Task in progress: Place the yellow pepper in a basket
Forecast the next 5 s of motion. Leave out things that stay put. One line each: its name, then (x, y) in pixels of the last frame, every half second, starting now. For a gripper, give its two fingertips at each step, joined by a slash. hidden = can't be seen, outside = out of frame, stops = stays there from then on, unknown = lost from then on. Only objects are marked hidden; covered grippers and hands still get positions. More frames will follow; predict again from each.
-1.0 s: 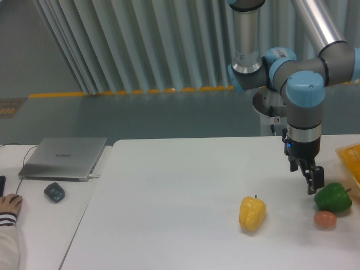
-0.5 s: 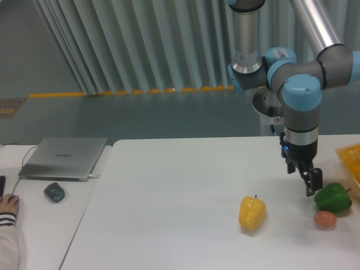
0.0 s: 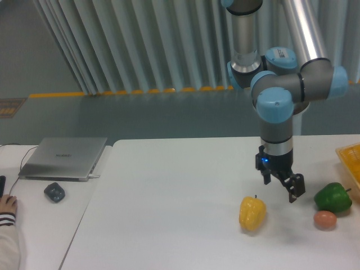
yellow bell pepper: (253, 214) (253, 214) (253, 214) (253, 214) (252, 214) (251, 214) (251, 208) (273, 194) (322, 186) hidden hidden
gripper: (293, 201)/(269, 185) (273, 204)/(246, 194) (260, 208)/(232, 200) (261, 214)/(233, 205) (263, 216)/(236, 208) (263, 218)/(236, 210) (255, 214)/(245, 210) (271, 195)/(262, 189) (321, 188)/(311, 181) outside outside

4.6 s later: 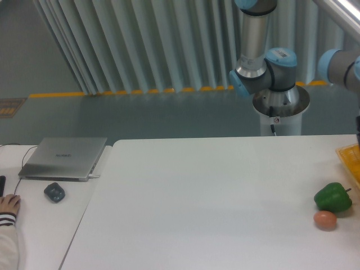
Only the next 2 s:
gripper: outside outside outside outside outside/(353, 165)

